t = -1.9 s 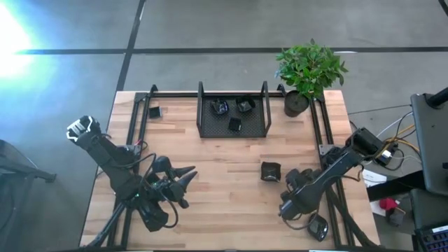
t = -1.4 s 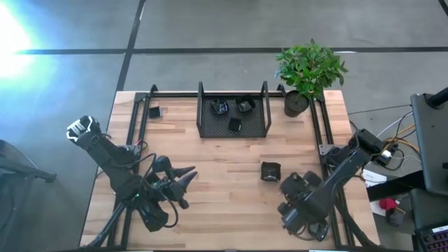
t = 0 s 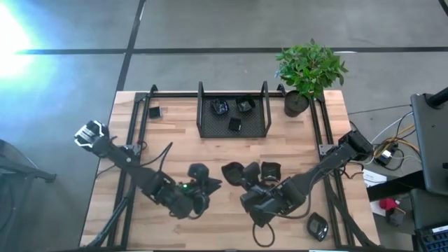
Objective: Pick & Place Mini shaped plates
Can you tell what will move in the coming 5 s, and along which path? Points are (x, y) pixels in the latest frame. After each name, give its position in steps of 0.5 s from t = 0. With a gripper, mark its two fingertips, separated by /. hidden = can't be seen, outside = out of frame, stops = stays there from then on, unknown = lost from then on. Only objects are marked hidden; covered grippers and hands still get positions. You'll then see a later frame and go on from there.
black leaf-shaped mini plate: (234, 173) (234, 174) (234, 174) (233, 174) (233, 172) (231, 161) (228, 137) (224, 111) (220, 90) (230, 92) (230, 94)
robot's left gripper: (221, 181)/(221, 185) (226, 178)/(226, 182) (228, 176)/(227, 179) (227, 178)/(227, 179) (227, 179)/(227, 179) (226, 169)/(226, 170) (224, 142)/(224, 142) (220, 117)/(220, 117) (216, 97)/(216, 97) (225, 97)/(225, 97) (226, 98)/(226, 98)
robot's right gripper: (240, 182)/(240, 182) (239, 183)/(239, 183) (239, 183)/(239, 183) (238, 183)/(238, 183) (238, 183)/(238, 183) (238, 189)/(237, 185) (247, 185)/(247, 180) (253, 179)/(253, 175) (259, 170)/(260, 166) (266, 162)/(266, 158) (266, 161)/(267, 157)

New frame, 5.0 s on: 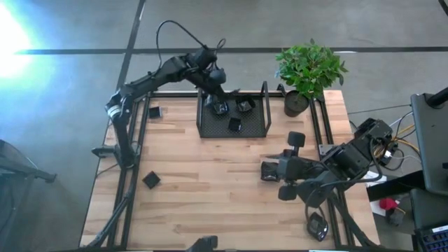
black leaf-shaped mini plate: (230, 94) (224, 96) (225, 107) (225, 110) (224, 110) (223, 110) (222, 109) (220, 107) hidden hidden hidden
robot's left gripper: (226, 98)/(226, 98) (216, 100)/(216, 100) (218, 112)/(218, 112) (219, 115)/(219, 115) (217, 111)/(217, 111) (219, 110)/(219, 110) (217, 104)/(216, 107) (225, 110)/(225, 113) (222, 109)/(222, 112) (221, 107)/(220, 110) (223, 113)/(223, 116)

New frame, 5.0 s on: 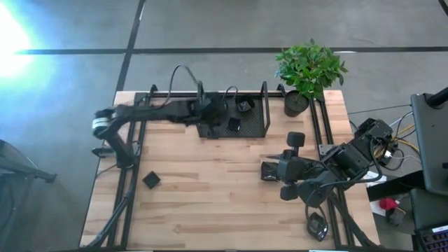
robot's left gripper: (223, 113)/(223, 116) (205, 148)/(206, 150) (189, 167)/(189, 169) (167, 171)/(168, 173) (156, 172)/(159, 176) (155, 181)/(158, 184) (156, 183)/(159, 186) (156, 183)/(158, 185) (160, 186)/(160, 186) (172, 172)/(172, 172) (192, 143)/(192, 143)
robot's right gripper: (267, 161)/(268, 157) (267, 165)/(268, 161) (265, 169)/(266, 165) stops

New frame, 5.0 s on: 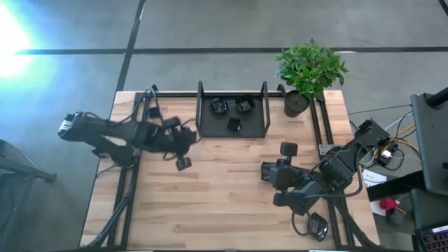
robot's left gripper: (192, 143)/(192, 143) (208, 125)/(208, 125) (225, 131)/(225, 131) (232, 130)/(232, 130) (233, 127)/(233, 127) (233, 127)/(233, 127) (233, 124)/(233, 127) (234, 120)/(234, 123) (224, 96)/(225, 100) (181, 71)/(184, 74) (157, 82)/(160, 84)

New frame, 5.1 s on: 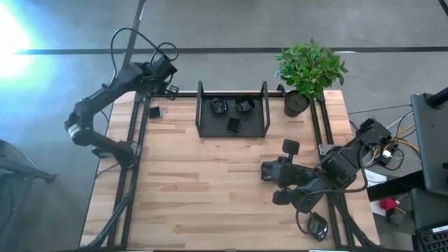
robot's left gripper: (156, 85)/(159, 86) (157, 102)/(160, 103) (159, 109)/(162, 110) (159, 111)/(162, 112) (159, 111)/(162, 112) (158, 111)/(161, 112) (159, 112)/(160, 112) (159, 114)/(159, 114) (163, 112)/(163, 112) (164, 108)/(164, 108) (167, 103)/(167, 103)
robot's right gripper: (262, 167)/(263, 164) (268, 160)/(269, 157) stops

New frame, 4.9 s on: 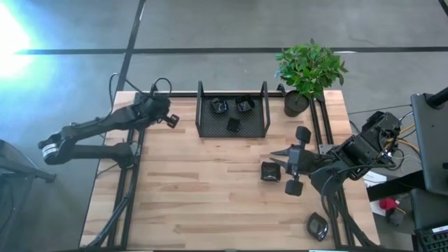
robot's left gripper: (166, 106)/(166, 106) (173, 89)/(173, 89) (202, 96)/(202, 96) (225, 120)/(225, 120) (231, 130)/(231, 130) (231, 130)/(231, 130) (230, 128)/(230, 128) (230, 127)/(230, 127) stops

